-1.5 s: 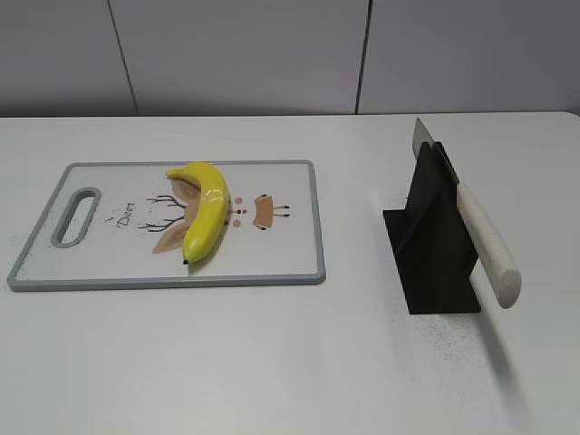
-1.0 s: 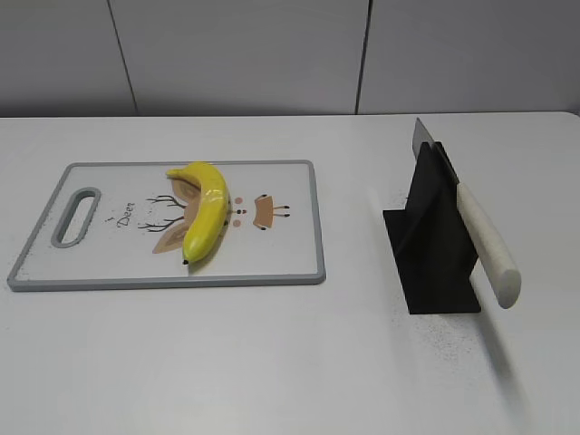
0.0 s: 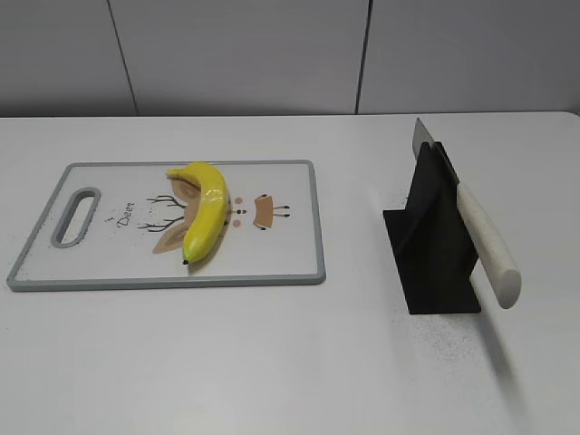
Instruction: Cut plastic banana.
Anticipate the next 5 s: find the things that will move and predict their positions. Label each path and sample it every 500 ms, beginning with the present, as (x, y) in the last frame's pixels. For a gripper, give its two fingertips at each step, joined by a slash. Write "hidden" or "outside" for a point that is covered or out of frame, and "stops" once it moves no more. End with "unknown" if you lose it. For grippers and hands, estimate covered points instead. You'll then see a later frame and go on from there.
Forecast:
knife with white handle: (463, 205) (463, 205) (463, 205) (463, 205) (463, 205) (463, 205) (463, 205) (463, 205) (470, 206) (492, 166) (479, 94)
robot's right gripper: outside outside outside outside (537, 168)/outside (466, 182)/(515, 179) (457, 237)/(504, 234) (468, 266)/(490, 265) (476, 263)/(494, 262) (499, 221)/(519, 221) (500, 143)/(519, 141)

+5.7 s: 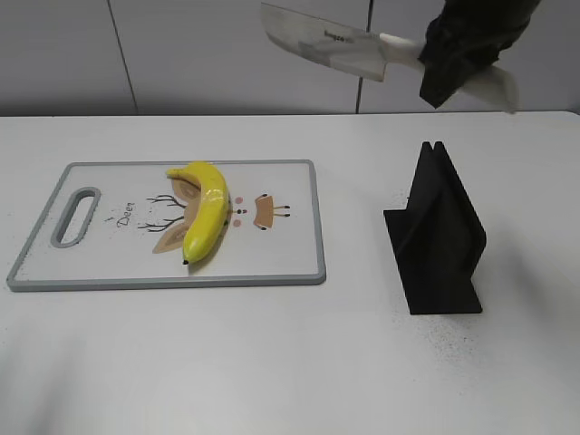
knife with white handle: (388, 57) (324, 73) (272, 100) (245, 123) (233, 126) (231, 130) (234, 153) (240, 183) (233, 144) (241, 101) (250, 59)
robot's left gripper: outside outside (65, 44)/(73, 98) (134, 72)/(133, 125) (142, 115)/(134, 161) (142, 135)/(142, 136) (159, 172)/(159, 173) (172, 210)/(172, 210) (159, 168)/(159, 168) (164, 95)/(168, 147) (57, 22)/(100, 55)
robot's right gripper: (432, 98)/(441, 90) (384, 104)/(388, 94) (342, 126)/(343, 116) (314, 140)/(313, 130) (311, 138)/(311, 127) (308, 135)/(307, 124) (306, 165)/(306, 156) (308, 198)/(307, 189) (304, 159)/(303, 150) (301, 152)/(301, 143) (302, 104)/(306, 95)

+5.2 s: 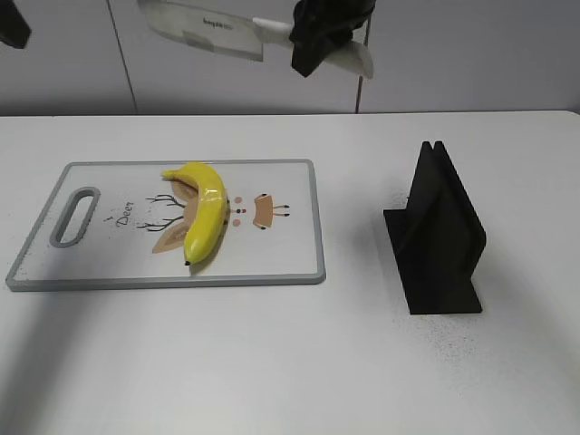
knife with white handle: (254, 38) (320, 27) (386, 66) (450, 115) (513, 163) (506, 165) (489, 178) (489, 177) (490, 175) (489, 174) (478, 192)
robot's left gripper: outside/(18, 42) outside outside outside stops
robot's right gripper: (304, 71)/(311, 64) (335, 37)/(348, 33) (430, 124)/(446, 120) (492, 185)/(511, 182) (538, 219)/(559, 218) (515, 203)/(535, 203) (488, 219)/(507, 219) (491, 217)/(510, 217) (490, 216)/(509, 216) (490, 216)/(509, 215) (475, 238)/(493, 237)

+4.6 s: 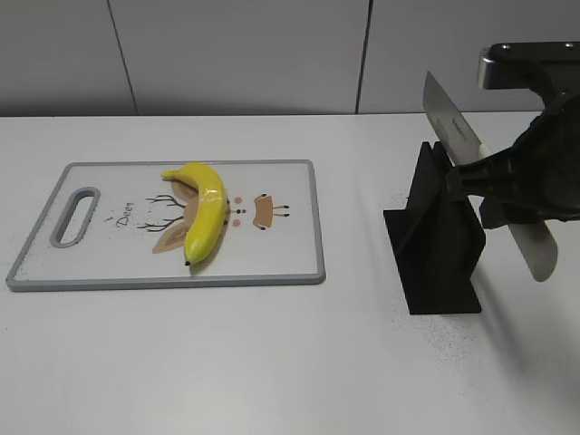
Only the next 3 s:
knife with white handle: (488, 174) (475, 197) (469, 203) (466, 206) stops
robot's right gripper: (489, 216)/(508, 216) (474, 238)/(493, 238) (449, 237)/(509, 234) (518, 263)/outside outside outside outside

